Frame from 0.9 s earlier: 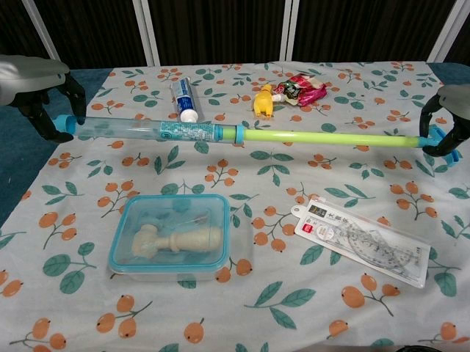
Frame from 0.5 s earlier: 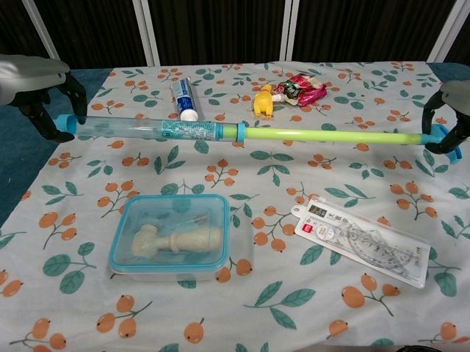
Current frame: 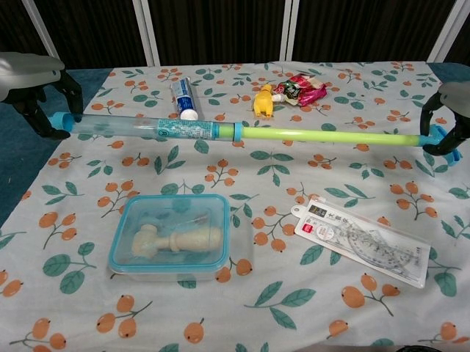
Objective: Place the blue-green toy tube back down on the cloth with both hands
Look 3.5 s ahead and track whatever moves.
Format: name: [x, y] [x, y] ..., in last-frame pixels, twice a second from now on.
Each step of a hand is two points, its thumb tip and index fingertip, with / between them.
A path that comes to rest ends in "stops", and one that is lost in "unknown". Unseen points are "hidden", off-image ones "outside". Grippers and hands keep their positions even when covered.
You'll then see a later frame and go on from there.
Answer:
blue-green toy tube: [248, 133] [251, 133] [254, 129] [255, 128] [252, 130] [264, 150] [272, 167] [272, 170]
left robot hand: [68, 135]/[78, 120] [74, 137]/[84, 122] [104, 135]/[112, 119] [136, 134]/[143, 116] [152, 139]/[160, 119] [142, 143]/[159, 95] [107, 140]/[135, 63] [70, 133]/[101, 44]
right robot hand: [424, 148]/[424, 135] [424, 149]/[424, 136] [401, 143]/[399, 130] [373, 140]/[371, 128] [364, 142]/[361, 129] [376, 146]/[364, 104] [386, 150]/[366, 85] outside

